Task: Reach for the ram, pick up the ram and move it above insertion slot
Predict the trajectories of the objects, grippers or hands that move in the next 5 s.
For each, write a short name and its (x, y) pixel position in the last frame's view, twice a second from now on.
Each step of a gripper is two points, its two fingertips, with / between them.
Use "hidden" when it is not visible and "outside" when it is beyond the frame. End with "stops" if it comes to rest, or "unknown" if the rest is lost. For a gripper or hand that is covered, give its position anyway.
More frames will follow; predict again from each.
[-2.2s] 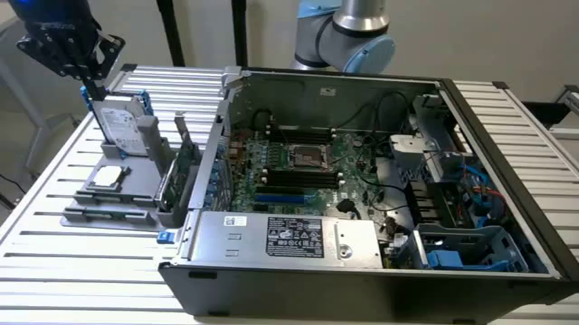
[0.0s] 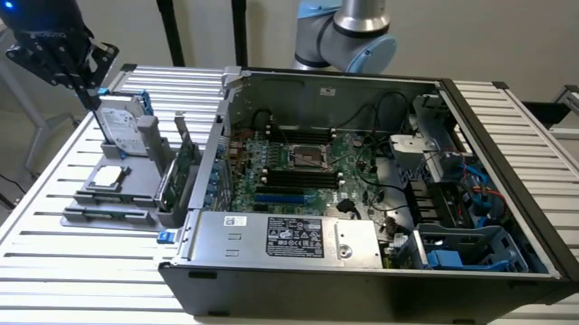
gripper: (96, 106)/(96, 106) (91, 116)/(90, 116) (87, 126)/(86, 126) (85, 132)/(84, 132) (83, 134)/(82, 134) (80, 135)/(80, 135) stops

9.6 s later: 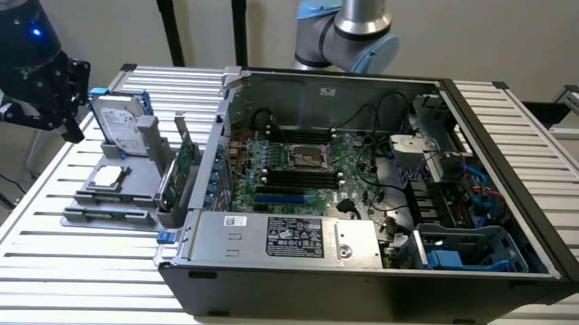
gripper: (77, 140)/(76, 141) (77, 141)/(76, 141) (77, 141)/(76, 141) (77, 141)/(76, 141) (81, 136)/(72, 146) (82, 135)/(70, 148) (83, 136)/(71, 149) (85, 141)/(74, 154) (87, 145)/(77, 159) (88, 151)/(80, 164) (90, 157)/(81, 170)

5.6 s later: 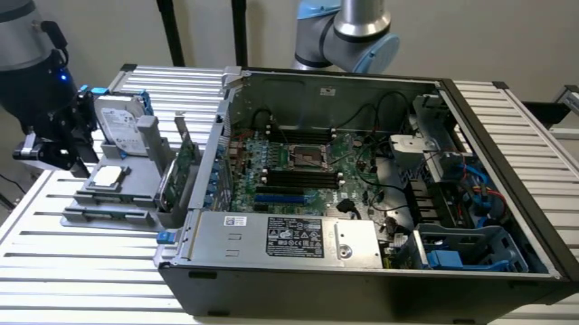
gripper: (92, 163)/(84, 177) (94, 168)/(86, 182) (96, 173)/(88, 186) (98, 177)/(90, 191) (100, 182)/(92, 196) (102, 186)/(94, 200) (104, 190)/(97, 203) (106, 194)/(99, 207) (108, 197)/(101, 211) (109, 201)/(103, 214) (111, 204)/(105, 218)

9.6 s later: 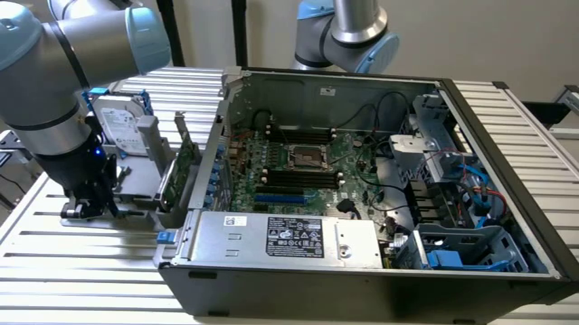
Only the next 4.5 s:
green RAM stick: (107, 215) (107, 215) (107, 215) (105, 212) (104, 209) (101, 204) (98, 197) (94, 188) (95, 179) (99, 170)
gripper: (111, 215)/(110, 217) (111, 215)/(110, 217) (111, 214)/(110, 216) (110, 213)/(109, 214) (108, 210)/(107, 212) (106, 206)/(105, 208) (101, 199)/(100, 200) (98, 190)/(97, 192) (101, 181)/(100, 183) (106, 171)/(105, 173)

